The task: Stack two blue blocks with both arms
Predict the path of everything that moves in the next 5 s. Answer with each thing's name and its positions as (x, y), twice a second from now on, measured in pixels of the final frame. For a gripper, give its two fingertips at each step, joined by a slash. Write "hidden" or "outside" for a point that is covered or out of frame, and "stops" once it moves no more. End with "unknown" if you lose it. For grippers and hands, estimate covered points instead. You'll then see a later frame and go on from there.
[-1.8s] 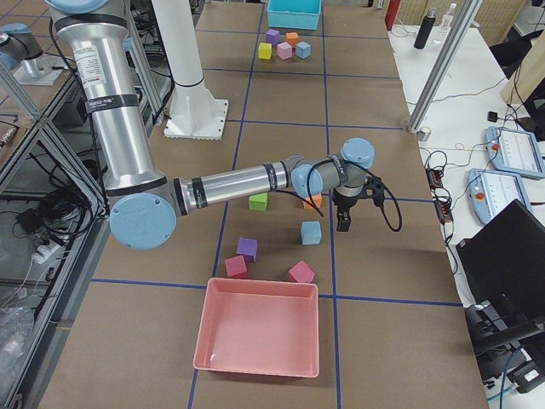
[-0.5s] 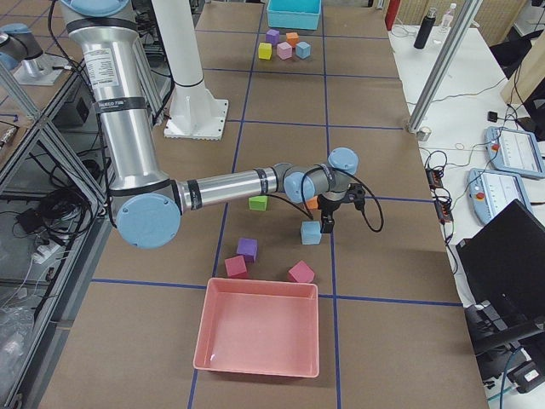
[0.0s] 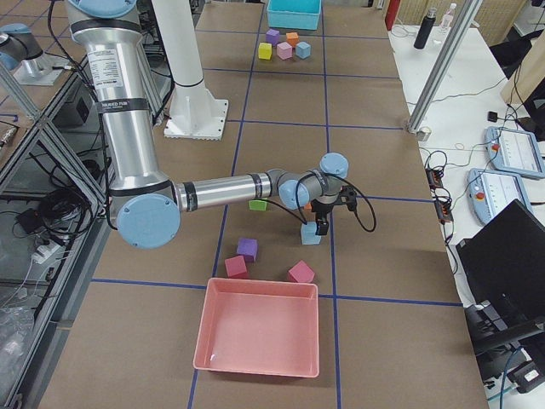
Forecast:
light blue block: (311, 233) (311, 233) (311, 233) (311, 233) (311, 233) (311, 232) (310, 231) (311, 223) (311, 193) (309, 142) (298, 124)
robot's left gripper: outside outside outside outside outside outside outside outside outside (310, 2)/(311, 8) (313, 20)/(312, 28)
robot's right gripper: (314, 212)/(318, 233) (314, 205)/(318, 226) (311, 218)/(317, 239) (312, 221)/(318, 242) (311, 220)/(316, 241) (311, 222)/(316, 243) (312, 224)/(315, 238) (314, 220)/(316, 232) (320, 176)/(322, 189) (316, 136)/(316, 146) (302, 117)/(300, 126)

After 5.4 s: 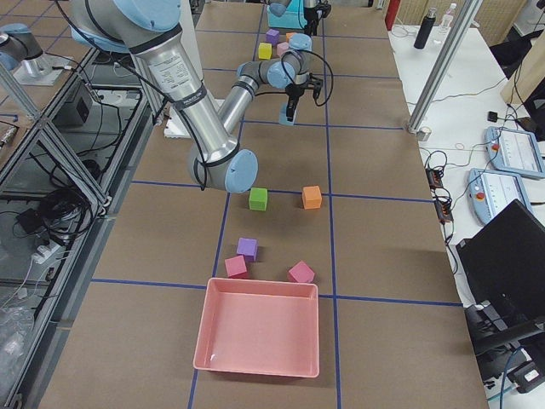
light blue block: hidden hidden (303, 50) hidden hidden hidden hidden hidden hidden (311, 55) (304, 74)
robot's left gripper: (314, 34)/(309, 42) (312, 36)/(303, 44) (309, 35)/(300, 43) (308, 34)/(299, 42) (307, 35)/(299, 43) (307, 39)/(298, 46) (307, 43)/(298, 50) (307, 46)/(299, 52) (307, 51)/(303, 55) (313, 53)/(310, 58) (303, 72)/(302, 77)
robot's right gripper: (293, 112)/(290, 120) (284, 112)/(280, 120) (286, 110)/(283, 118) (296, 111)/(294, 119) (299, 108)/(298, 120) (304, 104)/(302, 118) (306, 103)/(304, 117) (308, 102)/(306, 115) (327, 107)/(324, 123) (351, 141)/(353, 160) (359, 188)/(364, 210)

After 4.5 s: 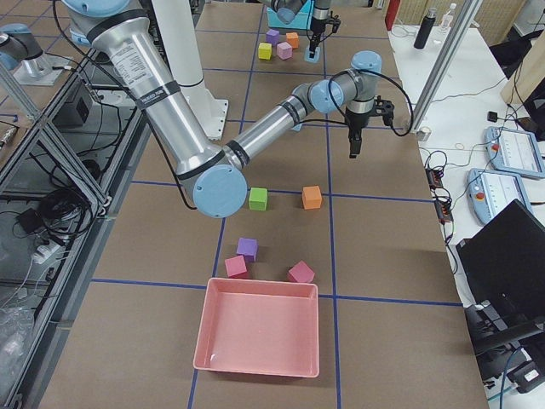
light blue block: (312, 54) (304, 73) (298, 91) (298, 102) (297, 105) stops
robot's left gripper: (313, 52)/(310, 57) (303, 70)/(303, 75) (297, 90)/(298, 95) (298, 101)/(299, 108) (299, 104)/(300, 110) (296, 106)/(297, 113) (295, 105)/(296, 114) (296, 99)/(297, 110) (320, 57)/(319, 66) (328, 9)/(324, 17) outside
robot's right gripper: (350, 138)/(352, 156) (358, 185)/(364, 207) (356, 219)/(363, 244) (350, 233)/(356, 259) (350, 233)/(355, 260) (350, 232)/(356, 259) (351, 232)/(357, 258) (351, 232)/(357, 258) (350, 231)/(356, 257) (341, 221)/(344, 248) (316, 213)/(318, 239)

